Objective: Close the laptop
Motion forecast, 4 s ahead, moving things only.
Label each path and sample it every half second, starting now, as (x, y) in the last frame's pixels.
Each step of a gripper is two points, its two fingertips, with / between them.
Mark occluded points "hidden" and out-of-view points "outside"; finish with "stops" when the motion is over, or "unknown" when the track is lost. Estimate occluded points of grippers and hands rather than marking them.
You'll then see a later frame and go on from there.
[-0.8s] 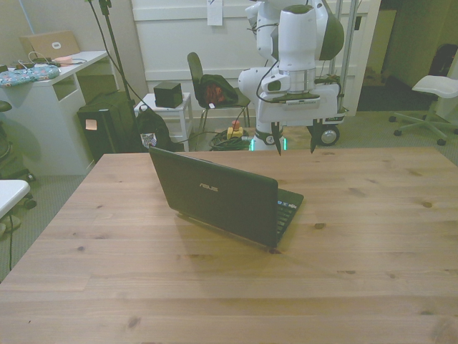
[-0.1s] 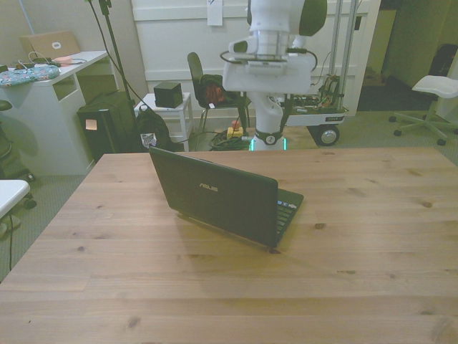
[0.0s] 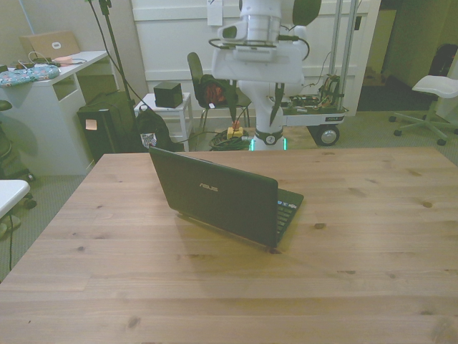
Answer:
black ASUS laptop: (225, 199) (225, 199) (225, 199) (225, 199) (225, 199) (225, 199) (225, 198) (228, 195) (238, 191)
robot gripper: (233, 124)/(271, 124) (176, 135)/(210, 138) (134, 150)/(165, 156) (155, 179)/(190, 186) (168, 193)/(197, 199) (174, 192)/(189, 195) (186, 189)/(193, 191) (214, 180)/(220, 181) (265, 171)/(270, 171)

